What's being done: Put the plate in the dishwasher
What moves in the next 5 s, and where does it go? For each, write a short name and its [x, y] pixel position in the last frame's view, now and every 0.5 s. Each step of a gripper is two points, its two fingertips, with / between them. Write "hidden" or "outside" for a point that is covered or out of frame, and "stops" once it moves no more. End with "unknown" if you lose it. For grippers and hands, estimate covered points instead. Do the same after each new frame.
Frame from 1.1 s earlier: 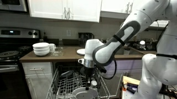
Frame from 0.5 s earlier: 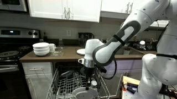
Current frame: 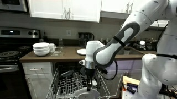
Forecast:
white plate: [87, 96] [92, 97] [93, 97] [94, 97] [94, 97] [93, 98] [92, 98] [91, 98] [91, 98] hidden hidden
gripper: [89, 90]/[89, 90] [93, 92]/[93, 92] [94, 92]/[94, 92] [97, 92]/[97, 93] [97, 91]/[97, 91] [95, 92]/[95, 92] [92, 94]/[92, 94] [91, 95]/[91, 96] [91, 97]/[91, 97] [90, 94]/[90, 97] [90, 90]/[92, 96]

